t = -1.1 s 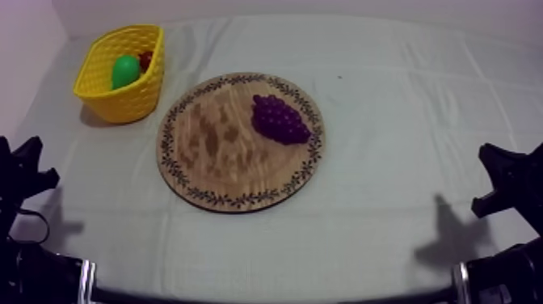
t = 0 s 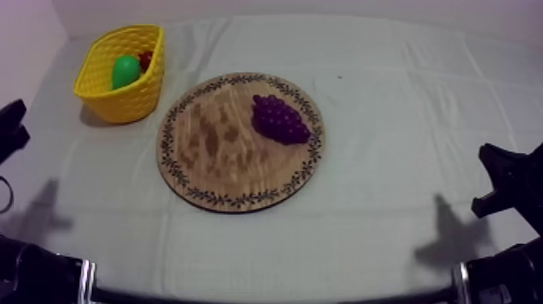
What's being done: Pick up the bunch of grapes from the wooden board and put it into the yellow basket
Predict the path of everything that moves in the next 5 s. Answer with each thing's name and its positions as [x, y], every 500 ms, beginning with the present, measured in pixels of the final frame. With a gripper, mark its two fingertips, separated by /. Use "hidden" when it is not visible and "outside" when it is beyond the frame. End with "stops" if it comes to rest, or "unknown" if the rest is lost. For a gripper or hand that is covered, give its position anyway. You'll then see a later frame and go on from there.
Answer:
purple grape bunch: [280, 120] [280, 120] [280, 120] [280, 120] [280, 120] [280, 120] [280, 120] [280, 120] [280, 120] [281, 122] [264, 105]
robot's left gripper: [26, 112]/[28, 112] [24, 25]/[25, 25] outside [189, 9]/[189, 9] [223, 44]/[243, 40] [214, 97]/[282, 83] [234, 111]/[296, 97] [252, 123]/[308, 115] [249, 119]/[302, 114] [255, 120]/[295, 119] [250, 103]/[293, 104]

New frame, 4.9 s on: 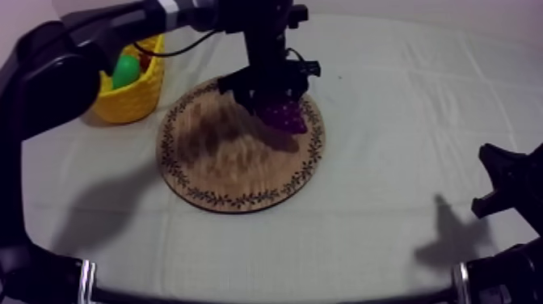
purple grape bunch: [278, 110] [204, 87] [112, 65] [103, 38] [115, 49] [125, 73] [128, 82] stops
robot's left gripper: [253, 107]/[294, 108] [188, 78]/[233, 84] [105, 57]/[143, 62] [94, 31]/[129, 30] [103, 30]/[137, 29] [100, 31]/[145, 30] [100, 27]/[118, 27] [63, 33]/[76, 34] [28, 57]/[31, 56] [34, 124]/[34, 124] [40, 141]/[40, 141]

